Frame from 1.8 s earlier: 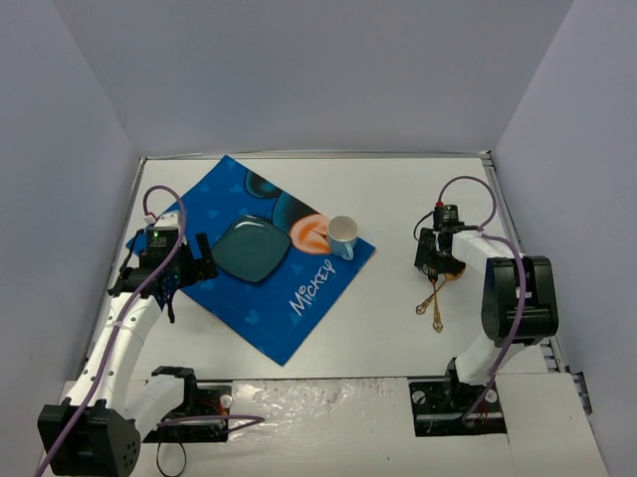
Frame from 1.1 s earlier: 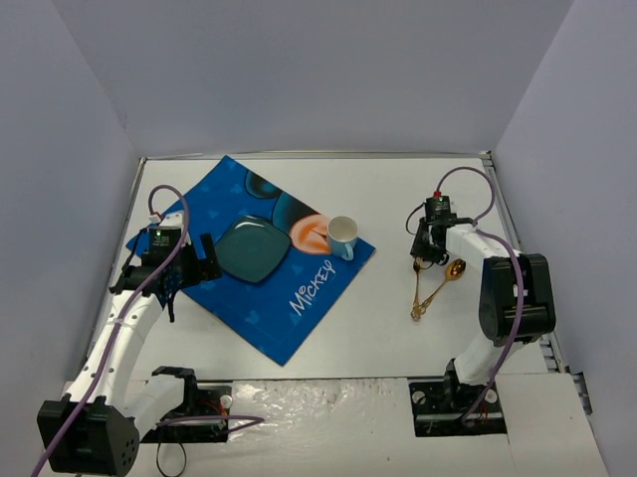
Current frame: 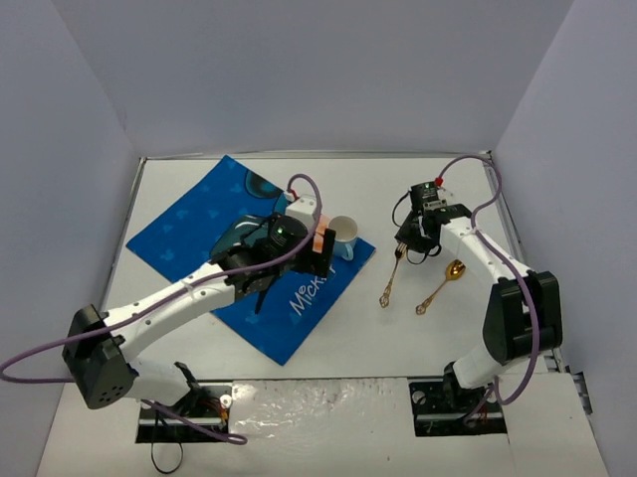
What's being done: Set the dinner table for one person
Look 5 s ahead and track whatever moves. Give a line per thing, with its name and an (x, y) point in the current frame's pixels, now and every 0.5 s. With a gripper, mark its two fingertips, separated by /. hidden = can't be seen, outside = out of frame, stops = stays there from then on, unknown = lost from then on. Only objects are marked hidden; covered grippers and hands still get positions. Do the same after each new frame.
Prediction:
gold fork: (393, 274) (388, 269) (385, 271) (383, 273) (375, 271) (343, 261) (257, 234) (205, 219) (205, 220) stops
left gripper: (330, 231)/(300, 224) (380, 244)/(351, 235) (388, 244)/(361, 237) (392, 246)/(376, 243) (380, 257)/(375, 255) (345, 253)/(340, 251) (259, 230)/(254, 228) (208, 216)/(202, 214) (209, 218)/(203, 216) stops
right gripper: (399, 241)/(405, 244) (399, 236)/(405, 239) (396, 237)/(402, 241) (395, 238)/(401, 241) (393, 235)/(402, 240) (385, 210)/(417, 230) (399, 214)/(432, 230) (408, 218)/(441, 231) (409, 223)/(442, 234) (409, 228)/(443, 238) (409, 231)/(443, 241)

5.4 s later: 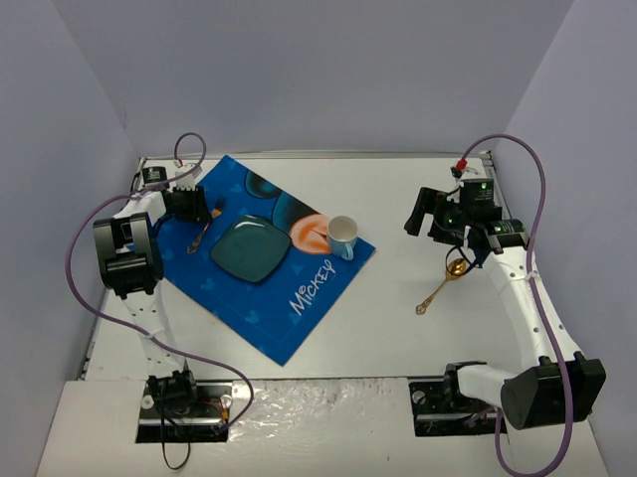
gold spoon: (442, 285) (442, 285) (442, 285) (442, 285) (442, 285) (442, 285) (442, 285) (442, 285) (442, 285) (441, 286) (421, 291)
left gripper: (210, 220)/(201, 217) (201, 197)/(183, 197) (205, 210)/(185, 208) (205, 214)/(186, 211) (202, 211)/(184, 210) (199, 210)/(182, 209) (196, 205)/(177, 205) (198, 199)/(169, 201) (221, 210)/(189, 210) (228, 211)/(196, 210) (228, 201)/(195, 200)
right gripper: (409, 233)/(443, 241) (409, 234)/(443, 242) (410, 238)/(444, 247) (411, 242)/(445, 250) (411, 243)/(445, 251) (411, 243)/(445, 252) (421, 251)/(452, 265) (425, 272)/(453, 290) (427, 276)/(452, 296) (440, 280)/(447, 285) (422, 281)/(429, 286)

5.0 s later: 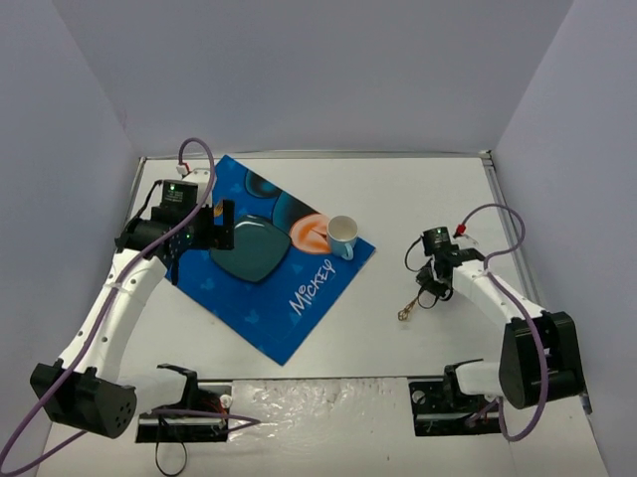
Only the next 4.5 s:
gold spoon: (421, 291) (322, 277) (289, 288) (304, 281) stops
left gripper: (228, 201)/(195, 200) (224, 189)/(190, 189) (217, 189)/(183, 190) (216, 192)/(182, 192) (216, 192)/(182, 192) (209, 195)/(174, 196) (173, 210)/(134, 216) (127, 261)/(82, 272) (118, 285)/(71, 295) (137, 269)/(91, 278)
right gripper: (422, 281)/(429, 286) (323, 266)/(330, 270) (288, 277)/(295, 281) (302, 275)/(309, 279) (300, 274)/(311, 282) (304, 267)/(325, 280) (353, 233)/(385, 249) (431, 241)/(471, 263) (460, 271)/(500, 292) (456, 270)/(496, 291)

